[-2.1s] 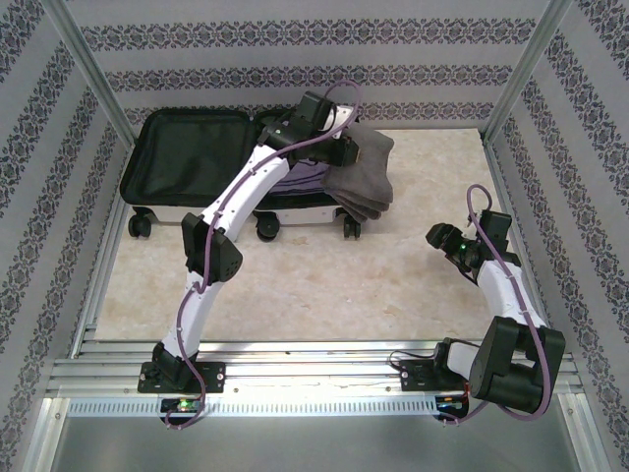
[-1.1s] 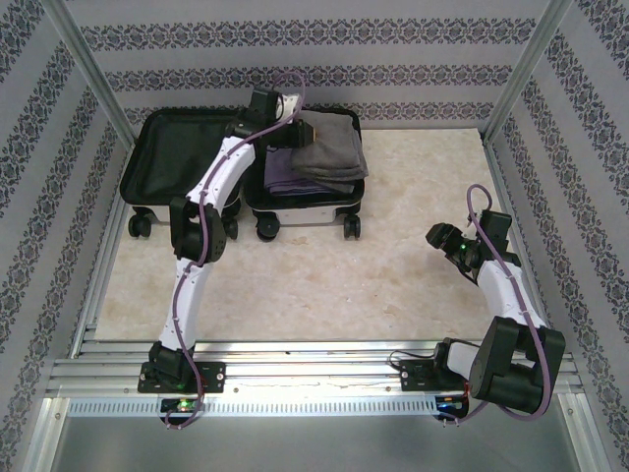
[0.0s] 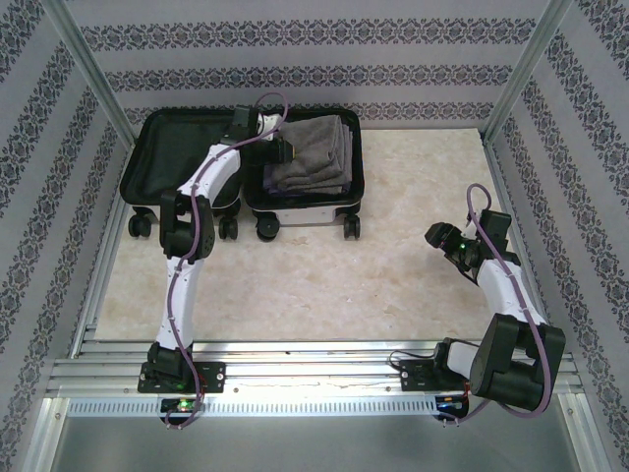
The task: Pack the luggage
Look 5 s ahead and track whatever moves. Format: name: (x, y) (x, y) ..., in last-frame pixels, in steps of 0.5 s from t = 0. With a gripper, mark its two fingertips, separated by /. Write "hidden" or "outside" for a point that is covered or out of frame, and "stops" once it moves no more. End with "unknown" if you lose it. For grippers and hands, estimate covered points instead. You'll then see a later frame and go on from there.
robot's left gripper: (287, 154)/(290, 154) (278, 154)/(285, 153) (263, 138)/(280, 135) (298, 149)/(317, 150) (304, 168)/(321, 168) (307, 167)/(323, 166) (308, 168)/(324, 167) (308, 166)/(325, 166) (273, 130)/(299, 131) (179, 160)/(207, 154) (114, 188)/(137, 177)
robot's right gripper: (430, 234)/(447, 249) (424, 226)/(442, 239) (391, 183)/(409, 191) (356, 149)/(366, 152) (334, 131)/(339, 133) (313, 125)/(317, 127) (318, 135)/(322, 137) (320, 133)/(324, 136) (315, 113)/(324, 118) (336, 114)/(353, 117) (355, 147)/(372, 152)

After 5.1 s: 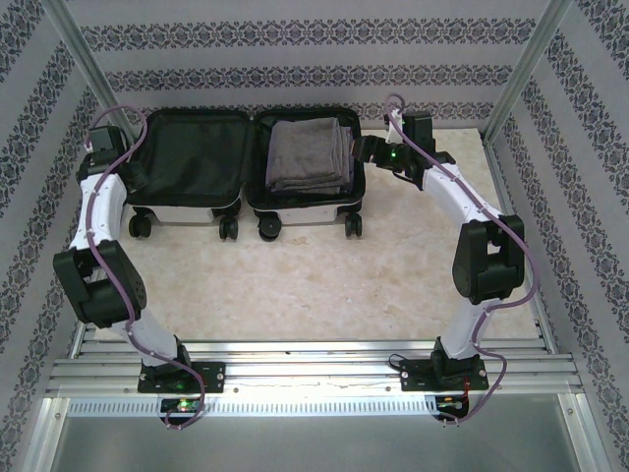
folded grey towel: (310, 155) (310, 155) (310, 155) (310, 155) (310, 155) (310, 155) (310, 155) (310, 154) (307, 166) (305, 178) (305, 178)
folded purple cloth: (309, 160) (309, 160) (309, 160) (309, 160) (309, 160) (309, 160) (309, 159) (310, 158) (307, 170) (305, 181) (305, 181)
white wheeled suitcase: (244, 166) (244, 166) (244, 166) (244, 166) (244, 166) (244, 166) (245, 166) (246, 165) (244, 167) (242, 168) (266, 165)
robot's left gripper: (113, 191)/(135, 180) (110, 182)/(129, 173) (118, 176)/(134, 169) (122, 181)/(135, 176) (120, 183)/(135, 177) (122, 184)/(133, 180) (127, 183)/(129, 183) (126, 179)/(128, 178) (121, 151)/(122, 151) (136, 134)/(138, 134) (219, 119)/(221, 119)
robot's right gripper: (355, 148)/(372, 153) (355, 160)/(373, 165) (358, 163)/(376, 168) (360, 164)/(377, 169) (360, 166)/(377, 170) (360, 166)/(377, 170) (358, 170)/(376, 174) (355, 182)/(363, 183) (359, 190)/(361, 190) (351, 210)/(353, 210) (351, 210)/(353, 210)

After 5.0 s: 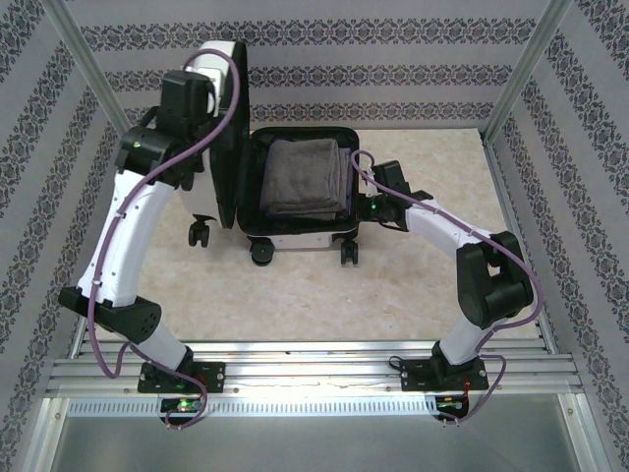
white wheeled suitcase: (266, 165) (294, 171) (298, 184) (298, 185) (299, 185) (300, 184) (303, 181) (314, 174) (329, 180) stops
robot's left gripper: (218, 119)/(220, 119) (331, 129)/(344, 135) (309, 123)/(333, 133) (193, 163)/(218, 161) (195, 190)/(217, 186) (211, 186)/(230, 182) (242, 189)/(261, 186) (273, 200)/(292, 198) (313, 194)/(337, 198) (263, 123)/(288, 123) (228, 118)/(250, 115)
robot's right gripper: (351, 210)/(353, 210) (353, 214)/(361, 215) (373, 207)/(387, 213) (365, 195)/(380, 203) (358, 174)/(373, 183) (343, 164)/(357, 173) (340, 151)/(353, 160) (343, 133)/(357, 141) (362, 129)/(375, 138) (397, 142)/(414, 153) (404, 184)/(428, 195)

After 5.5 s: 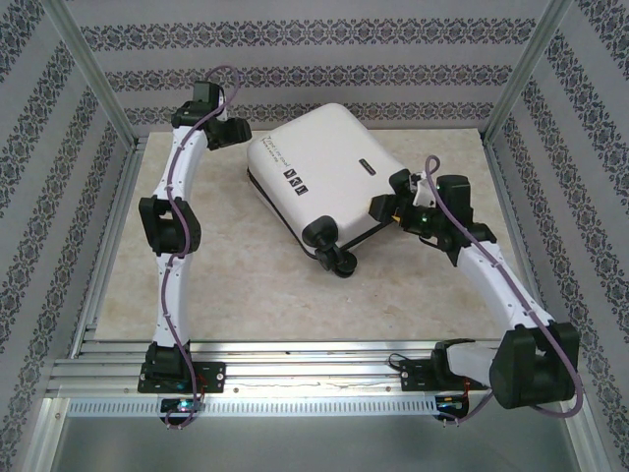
white wheeled suitcase: (328, 181) (325, 187) (321, 194) (317, 201) (305, 196) (292, 192) (286, 193) (293, 193) (294, 191) stops
robot's left gripper: (224, 141)/(244, 136) (233, 151)/(251, 145) (220, 177)/(239, 170) (218, 207)/(237, 200) (219, 229)/(239, 221) (214, 253)/(234, 245) (213, 264)/(235, 255) (212, 250)/(237, 244) (208, 242)/(234, 236) (200, 233)/(227, 226) (195, 225)/(224, 218)
robot's right gripper: (370, 205)/(393, 213) (366, 198)/(389, 207) (363, 190)/(387, 197) (358, 183)/(384, 187) (351, 164)/(376, 168) (318, 139)/(340, 139) (305, 136)/(327, 135) (316, 135)/(337, 136) (320, 132)/(341, 135) (322, 127)/(342, 131) (326, 126)/(345, 131)

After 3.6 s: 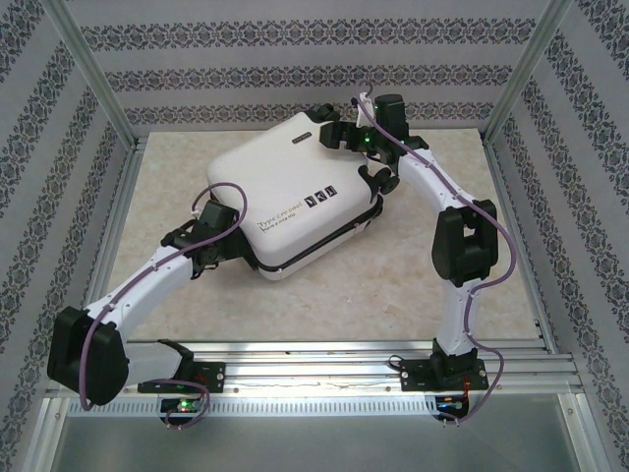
white wheeled suitcase: (295, 193) (294, 191) (294, 189) (293, 187) (292, 187) (292, 187) (292, 187) (292, 187) (292, 187) (290, 195) (277, 201)
robot's left gripper: (211, 248)/(237, 242) (206, 239)/(232, 233) (199, 231)/(226, 224) (193, 218)/(222, 210) (190, 197)/(221, 189) (209, 149)/(242, 146) (196, 122)/(222, 116) (177, 164)/(199, 153) (189, 182)/(208, 170) (198, 198)/(213, 183) (180, 220)/(196, 203)
robot's right gripper: (318, 134)/(339, 136) (318, 130)/(339, 133) (323, 127)/(343, 131) (326, 126)/(346, 131) (352, 117)/(372, 122) (364, 175)/(390, 177) (368, 201)/(388, 211) (397, 180)/(407, 199) (397, 165)/(402, 184) (363, 159)/(369, 177) (346, 158)/(353, 175)

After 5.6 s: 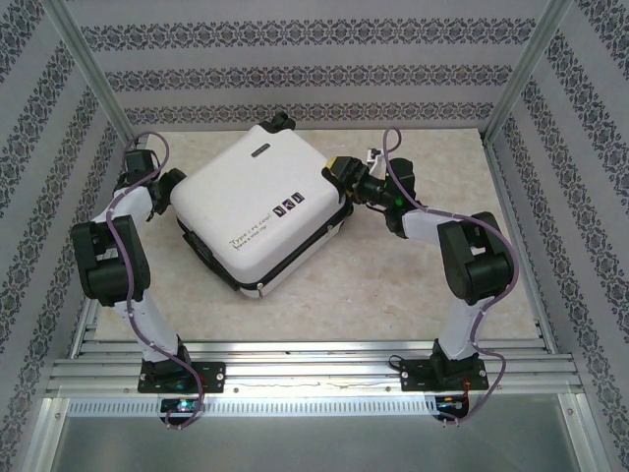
robot's left gripper: (167, 200)/(183, 184) (159, 200)/(177, 185) (134, 184)/(156, 168) (184, 163)/(214, 157) (268, 190)/(298, 198) (261, 207)/(292, 214) (259, 209)/(291, 215) (261, 207)/(293, 215) (274, 204)/(305, 212) (272, 208)/(302, 215) (268, 208)/(298, 216)
robot's right gripper: (328, 164)/(337, 180) (349, 157)/(358, 173) (383, 157)/(392, 174) (380, 193)/(399, 202) (335, 240)/(346, 238) (325, 240)/(335, 237) (325, 237)/(327, 236) (328, 236)/(328, 236) (333, 234)/(333, 234) (351, 216)/(351, 216) (341, 222)/(345, 221)

